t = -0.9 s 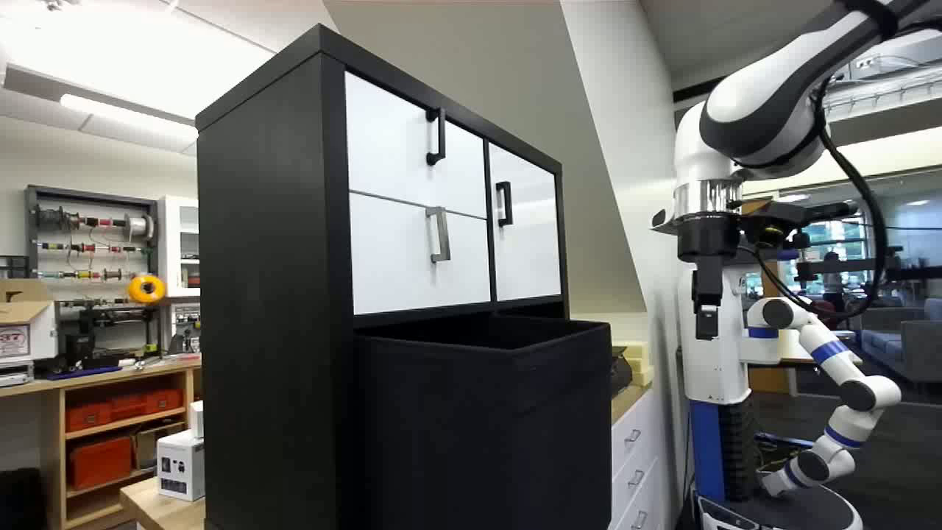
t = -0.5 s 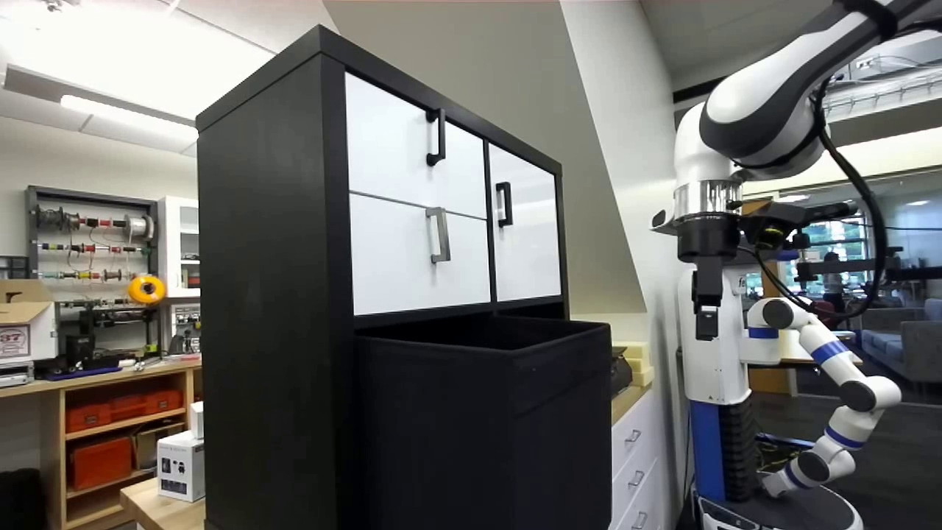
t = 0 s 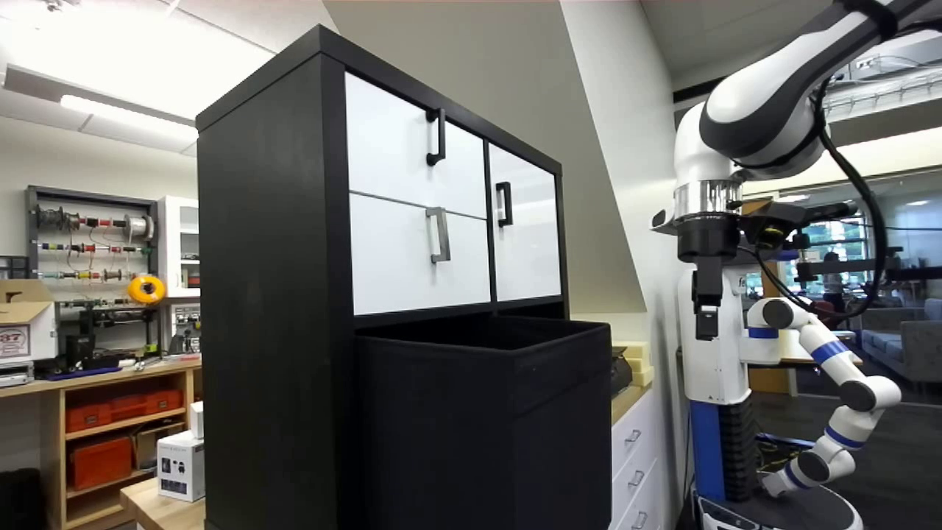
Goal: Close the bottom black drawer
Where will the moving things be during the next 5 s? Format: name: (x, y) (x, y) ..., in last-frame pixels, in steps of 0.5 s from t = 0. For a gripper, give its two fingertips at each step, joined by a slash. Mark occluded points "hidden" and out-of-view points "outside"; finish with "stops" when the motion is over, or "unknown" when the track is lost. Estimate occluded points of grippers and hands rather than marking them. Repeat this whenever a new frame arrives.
black fabric drawer: (480, 436) (480, 436) (480, 436) (480, 436) (480, 436) (480, 436) (480, 436) (480, 436) (479, 436) (467, 434) (449, 431)
gripper: (704, 339)/(708, 337) (704, 339)/(708, 337) (704, 339)/(708, 337) (693, 340)/(699, 340) (669, 341)/(664, 346) (666, 383)/(649, 396) (656, 421)/(631, 445) (643, 459)/(629, 476) (587, 462)/(579, 469) (564, 452)/(554, 460) (529, 448)/(520, 454)

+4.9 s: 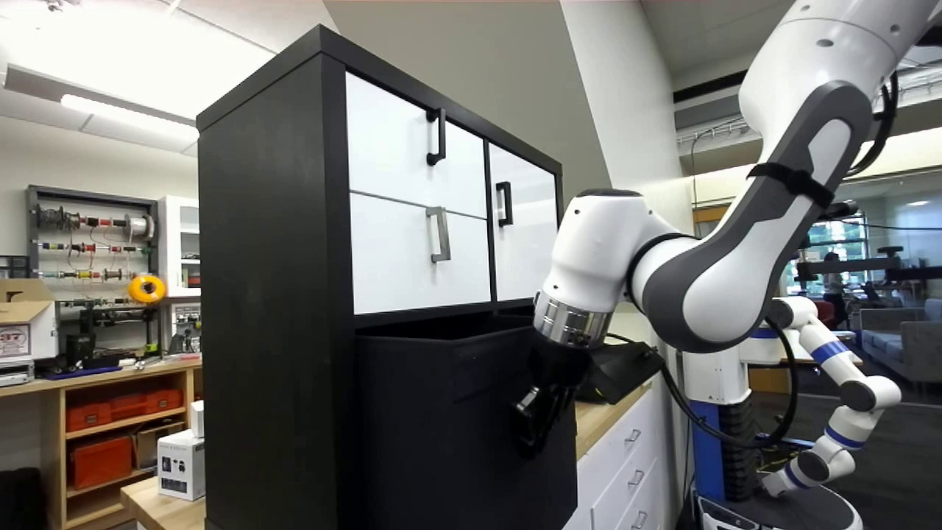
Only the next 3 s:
black fabric drawer: (450, 431) (437, 429) (423, 426) (411, 424) stops
gripper: (534, 449)/(526, 455) (499, 444)/(489, 450) (477, 442)/(468, 447) (471, 440)/(459, 446) (485, 450)/(456, 468) (528, 438)/(492, 467) (569, 406)/(541, 434)

